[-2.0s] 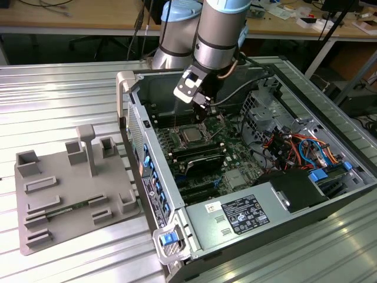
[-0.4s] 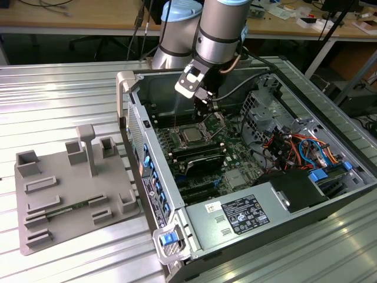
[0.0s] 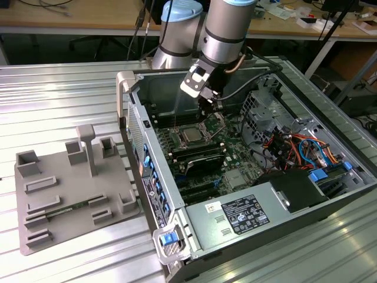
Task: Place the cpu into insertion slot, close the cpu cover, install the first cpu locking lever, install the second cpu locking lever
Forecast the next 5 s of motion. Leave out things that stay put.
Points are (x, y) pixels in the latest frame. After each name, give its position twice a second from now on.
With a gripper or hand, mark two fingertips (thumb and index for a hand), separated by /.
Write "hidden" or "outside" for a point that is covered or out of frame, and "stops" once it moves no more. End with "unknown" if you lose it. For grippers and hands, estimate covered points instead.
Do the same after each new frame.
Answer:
metal CPU socket cover: (213, 124) (213, 124) (213, 124) (213, 124) (213, 124) (213, 124) (213, 124) (212, 124) (209, 123) (201, 128) (193, 134)
gripper: (202, 118)/(202, 117) (207, 115)/(207, 115) (214, 114)/(214, 114) (221, 113)/(221, 113) (226, 112)/(226, 112) (228, 113)/(228, 113) (228, 116)/(228, 116) (225, 117)/(225, 117) (220, 118)/(220, 117) (214, 119)/(213, 118) (211, 119)/(211, 119)

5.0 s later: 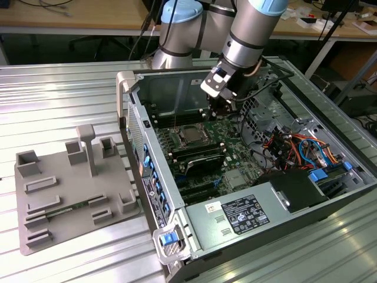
gripper: (211, 119)/(211, 119) (208, 120)/(208, 120) (203, 124)/(202, 123) (197, 127)/(197, 127) (193, 130)/(192, 130) (189, 133)/(189, 133) (187, 135)/(186, 135) (186, 136)/(186, 136) (186, 136)/(186, 136) (189, 134)/(189, 134) (192, 132)/(192, 132)

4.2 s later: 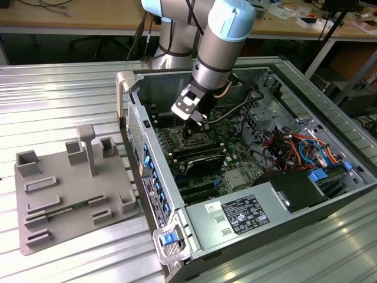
gripper: (187, 136)/(187, 135) (190, 133)/(190, 133) (193, 130)/(192, 130) (194, 126)/(194, 126) (194, 124)/(194, 124) (194, 124)/(194, 124) (194, 124)/(194, 124) (195, 121)/(195, 121) (192, 121)/(192, 121) stops

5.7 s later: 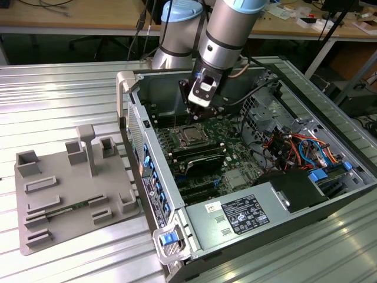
human hand: outside outside (313, 167)/(304, 154) (234, 88)/(234, 84) (228, 86)/(232, 82) (225, 85)/(231, 81) (226, 84)/(232, 79) (228, 83)/(234, 79) (231, 83)/(235, 80) (241, 83)/(240, 81) (259, 103)/(254, 89)

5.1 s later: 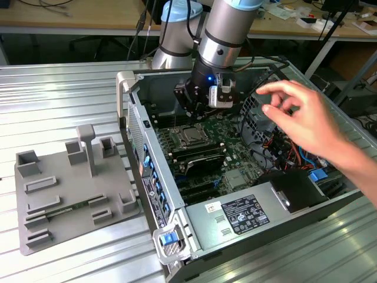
human hand: (263, 108)/(257, 91) (338, 164)/(331, 142) outside outside outside outside outside outside outside outside outside
gripper: (192, 123)/(191, 123) (192, 123)/(192, 123) (192, 124)/(192, 124) (192, 124)/(192, 124) (193, 124)/(192, 124) (193, 124)/(193, 124) (193, 125)/(193, 125) (194, 125)/(194, 125) (192, 122)/(192, 122) (187, 121)/(187, 121) (180, 122)/(180, 122)

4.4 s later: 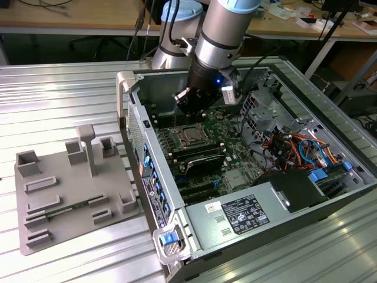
thin metal CPU locking lever: (176, 117) (176, 117) (176, 117) (176, 117) (179, 118) (182, 119) (186, 120) stops
gripper: (189, 121)/(189, 121) (181, 121)/(181, 122) (176, 122)/(176, 122) (173, 118)/(173, 118) (172, 115)/(172, 115) (176, 111)/(176, 111) (179, 111)/(179, 111) (179, 112)/(179, 112) (178, 115)/(178, 115) (179, 119)/(178, 119) (179, 122)/(179, 122)

